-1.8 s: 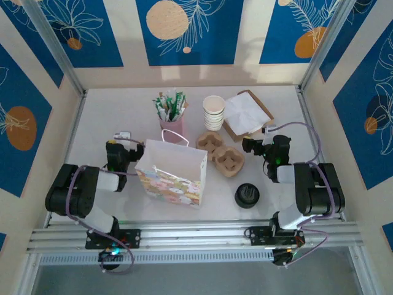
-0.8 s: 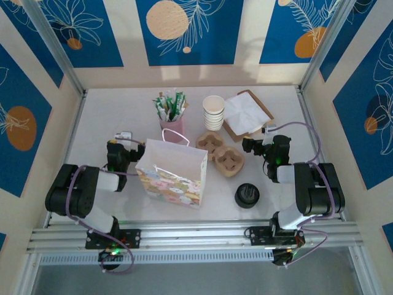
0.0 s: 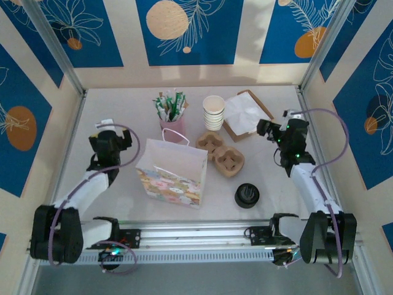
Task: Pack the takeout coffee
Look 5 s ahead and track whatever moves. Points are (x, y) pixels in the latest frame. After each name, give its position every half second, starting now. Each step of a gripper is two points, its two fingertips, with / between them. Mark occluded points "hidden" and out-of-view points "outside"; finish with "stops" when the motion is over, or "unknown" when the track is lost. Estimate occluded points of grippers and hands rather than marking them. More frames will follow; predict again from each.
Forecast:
paper coffee cup: (214, 109) (214, 109) (214, 109) (214, 109) (214, 109) (214, 109) (213, 109) (213, 107) (214, 98) (222, 108) (228, 164)
robot's left gripper: (99, 135)/(122, 130) (94, 130)/(117, 123) (120, 142)/(132, 139) (128, 147)/(139, 146) (128, 148)/(139, 147) (128, 150)/(139, 149) (127, 151)/(139, 150) (126, 151)/(139, 150) (121, 150)/(135, 149) (110, 146)/(126, 145) (105, 153)/(121, 150)
robot's right gripper: (264, 122)/(284, 127) (275, 114)/(286, 125) (235, 112)/(244, 117) (224, 108)/(232, 112) (223, 106)/(230, 109) (222, 107)/(228, 110) (222, 107)/(226, 109) (223, 106)/(224, 106) (222, 96)/(223, 96) (241, 90)/(242, 90) (243, 156)/(244, 156)

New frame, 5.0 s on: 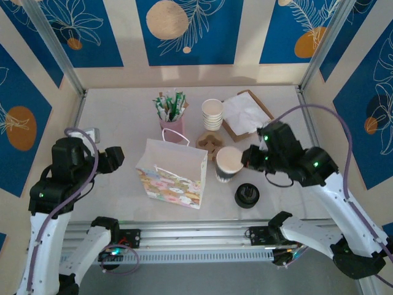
paper coffee cup: (228, 164) (215, 173) (203, 180) (206, 184) (211, 188) stops
patterned paper bag: (173, 173) (166, 171) (159, 170) stops
robot's left gripper: (105, 153)/(120, 150) (101, 164)/(115, 158) (97, 168)/(113, 161) (88, 170)/(106, 162) (85, 170)/(103, 161) (83, 171)/(102, 162) (80, 173)/(100, 163) (80, 184)/(99, 174) stops
robot's right gripper: (243, 158)/(244, 158) (227, 181)/(228, 181) (214, 174)/(215, 174) (219, 176)/(219, 176) (223, 182)/(224, 182) (222, 181)/(229, 181) (235, 171)/(253, 176) (244, 187)/(265, 195) (241, 189)/(261, 197) stops

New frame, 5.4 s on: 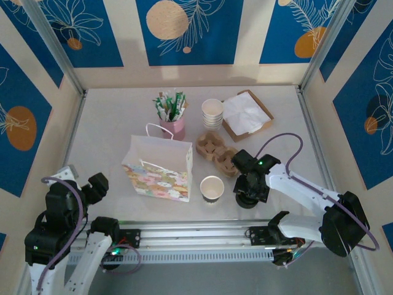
black cup lid: (247, 194) (249, 192) (240, 184) (224, 185) (216, 187) (214, 187) stops
robot's right gripper: (241, 192)/(258, 197) (243, 189)/(259, 195) (237, 180)/(253, 185) (216, 184)/(233, 184) (209, 187)/(227, 185) (208, 188)/(225, 185) stops

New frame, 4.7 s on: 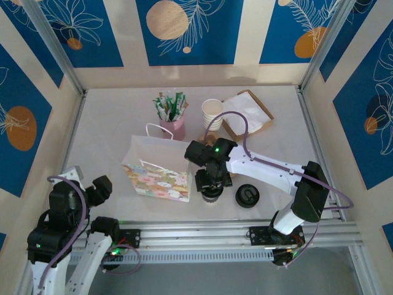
robot's right gripper: (204, 188)/(221, 185) (205, 189)/(222, 186) (206, 189)/(222, 186) (207, 188)/(224, 186) (207, 188)/(225, 186) (207, 187)/(226, 185) (207, 188)/(226, 186) (203, 183)/(224, 175) (217, 193)/(225, 171) (215, 196)/(221, 179) (211, 198)/(219, 180)

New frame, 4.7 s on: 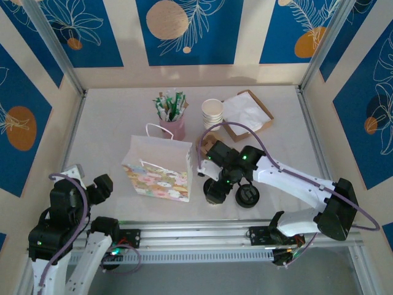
paper coffee cup: (214, 191) (214, 192) (213, 192) (213, 192) (213, 192) (214, 191) (216, 189) (221, 188) stops
black cup lid: (215, 187) (214, 189) (214, 189) (214, 189) (214, 188) (215, 188) (217, 185) (222, 184) (226, 184) stops
robot's left gripper: (87, 185)/(106, 177) (87, 185)/(106, 177) (87, 185)/(106, 177) (87, 185)/(106, 177) (87, 185)/(106, 177) (87, 185)/(106, 177) (88, 185)/(106, 177) (88, 185)/(106, 177) (84, 180)/(103, 172) stops
robot's right gripper: (213, 197)/(220, 179) (211, 198)/(220, 179) (209, 197)/(220, 178) (210, 196)/(220, 179) (212, 195)/(220, 180) (212, 195)/(220, 180) (213, 192)/(222, 179) (217, 189)/(229, 177) (220, 189)/(232, 178) stops

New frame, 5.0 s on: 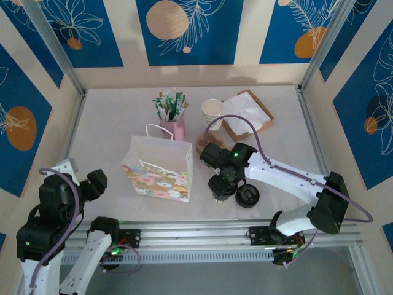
robot's right gripper: (219, 189)/(233, 177) (217, 191)/(232, 182) (216, 190)/(232, 183) (215, 189)/(235, 181) (213, 186)/(235, 179) (215, 168)/(232, 159) (217, 151)/(228, 144) (216, 155)/(225, 147) (215, 156)/(224, 148) (216, 155)/(223, 148) (217, 151)/(224, 145)

